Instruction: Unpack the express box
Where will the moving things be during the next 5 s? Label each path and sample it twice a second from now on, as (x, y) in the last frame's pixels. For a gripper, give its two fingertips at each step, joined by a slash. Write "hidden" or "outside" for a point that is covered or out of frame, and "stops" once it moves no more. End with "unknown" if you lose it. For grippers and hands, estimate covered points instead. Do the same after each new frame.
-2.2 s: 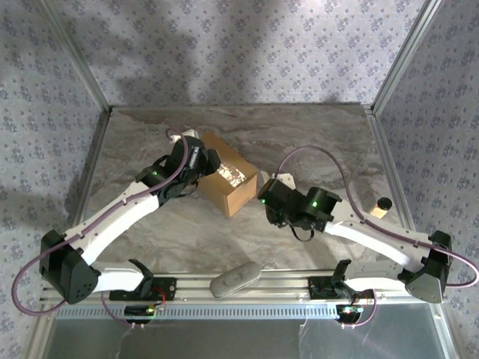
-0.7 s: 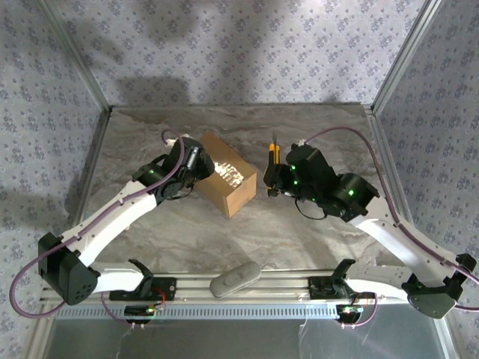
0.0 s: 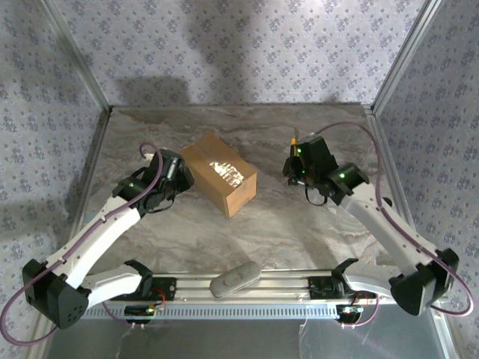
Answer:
taped brown cardboard box: (220, 174) (220, 174) (224, 179) (228, 185) (229, 186) (229, 186) (230, 186) (234, 186) (239, 188) (233, 193) (232, 194)
yellow utility knife: (295, 156) (273, 150) (268, 163) (263, 177) (267, 155) (267, 134) (256, 124) (260, 134) (282, 153) (280, 172) (288, 169)
robot's left gripper: (176, 182)/(188, 176) (183, 188)/(194, 183) (189, 186)/(199, 181) (188, 184)/(199, 179) (179, 189)/(189, 185) (186, 225)/(196, 223) (203, 222)/(213, 219) (199, 213)/(208, 210) (189, 197)/(198, 193) (178, 192)/(187, 188) (169, 196)/(178, 191)
robot's right gripper: (288, 167)/(297, 170) (269, 158)/(277, 160) (255, 164)/(263, 166) (256, 190)/(265, 193) (270, 182)/(278, 185) (265, 140)/(273, 141) (250, 133)/(257, 133) (258, 144)/(265, 144) (277, 165)/(286, 166) (277, 187)/(286, 189) (283, 188)/(292, 190)

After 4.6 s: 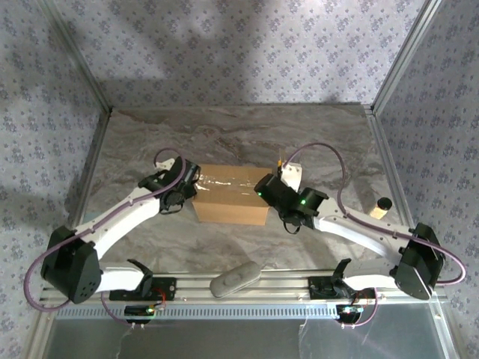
yellow utility knife: (280, 174) (291, 168) hidden (269, 159) (273, 172) (275, 202) (273, 218) (269, 223) stops
robot's left gripper: (177, 192)/(186, 188) (170, 200)/(179, 195) (190, 217)/(200, 214) (189, 208)/(198, 204) (182, 200)/(191, 196) (181, 205)/(190, 201) (185, 209)/(195, 206) stops
robot's right gripper: (277, 188)/(286, 190) (285, 185)/(294, 186) (277, 161)/(286, 162) (266, 165)/(275, 166) (267, 184)/(276, 184) (278, 216)/(287, 214) (277, 236)/(286, 233) (274, 238)/(284, 235) stops

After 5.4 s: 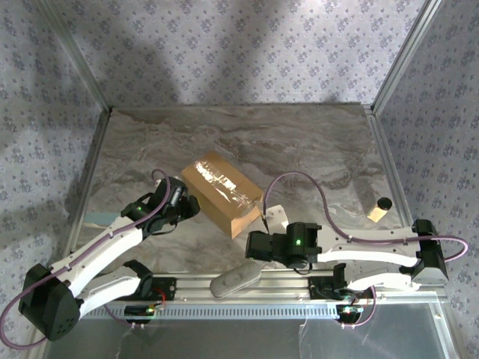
robot's left gripper: (187, 209)/(196, 205) (187, 209)/(196, 205) (187, 209)/(196, 205) (186, 209)/(196, 205) (186, 209)/(196, 205) (186, 209)/(196, 205) (185, 206)/(194, 202) (170, 188)/(181, 184) (162, 165)/(173, 160) (174, 161)/(184, 157) (185, 160)/(194, 156)

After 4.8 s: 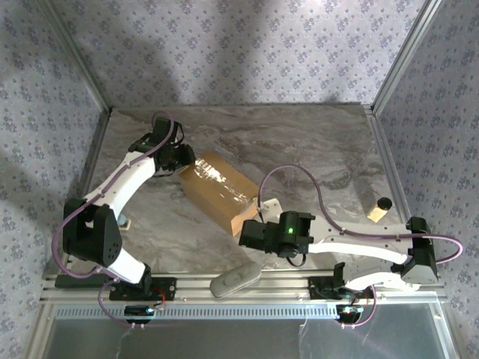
taped brown cardboard box: (222, 193) (223, 192) (225, 191) (225, 191) (225, 191) (227, 191) (227, 191) (223, 187) (219, 185) stops
robot's left gripper: (181, 161)/(190, 158) (190, 157)/(200, 154) (195, 155)/(203, 151) (197, 154)/(205, 151) (197, 154)/(206, 151) (198, 154)/(207, 151) (199, 155)/(208, 151) (198, 148)/(208, 144) (195, 149)/(208, 143) (175, 147)/(186, 141) (174, 202)/(184, 198)
robot's right gripper: (270, 235)/(280, 232) (272, 235)/(281, 231) (270, 236)/(279, 232) (270, 236)/(279, 232) (268, 236)/(277, 232) (269, 236)/(278, 232) (268, 235)/(278, 232) (267, 234)/(276, 230) (260, 230)/(269, 226) stops

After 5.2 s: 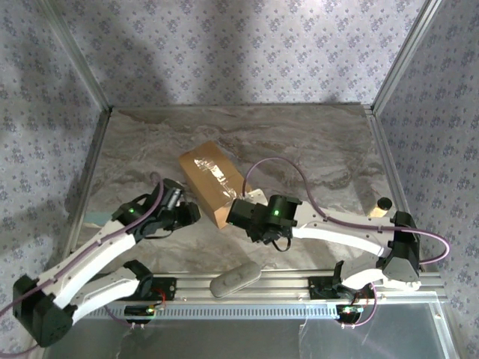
taped brown cardboard box: (215, 183) (217, 180) (219, 179) (222, 178) (225, 178) (229, 178) (236, 178) (237, 179) (229, 181) (221, 184) (221, 184)
robot's left gripper: (187, 217)/(197, 213) (198, 210)/(207, 207) (200, 209)/(209, 206) (200, 207)/(209, 205) (201, 206)/(210, 203) (203, 207)/(212, 204) (208, 208)/(216, 205) (214, 208)/(222, 206) (203, 207)/(212, 203) (187, 188)/(197, 184) (206, 168)/(216, 165)
robot's right gripper: (256, 228)/(265, 224) (255, 226)/(264, 222) (255, 227)/(264, 223) (252, 229)/(261, 224) (250, 230)/(259, 226) (253, 232)/(262, 228) (252, 232)/(261, 227) (247, 235)/(255, 230) (241, 235)/(249, 229) (237, 238)/(245, 232) (235, 240)/(243, 235)

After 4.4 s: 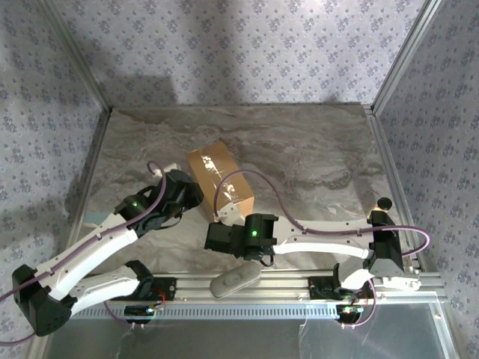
yellow utility knife: (222, 222) (221, 224) (221, 226) (238, 221) (256, 216) (274, 211) (257, 193) (239, 189) (235, 189) (236, 186) (237, 184)
robot's left gripper: (189, 195)/(198, 191) (201, 168)/(211, 165) (209, 169)/(218, 166) (212, 168)/(222, 165) (211, 166)/(220, 163) (208, 148)/(220, 144) (195, 169)/(208, 163) (194, 177)/(207, 171) (210, 176)/(222, 171) (213, 176)/(224, 171) (219, 174)/(229, 169)
robot's right gripper: (237, 238)/(245, 232) (235, 240)/(243, 234) (236, 240)/(245, 234) (248, 241)/(257, 236) (265, 246)/(274, 241) (276, 224)/(286, 222) (256, 204)/(266, 201) (238, 200)/(247, 196) (234, 202)/(243, 198) (235, 199)/(244, 195) (235, 196)/(244, 192)

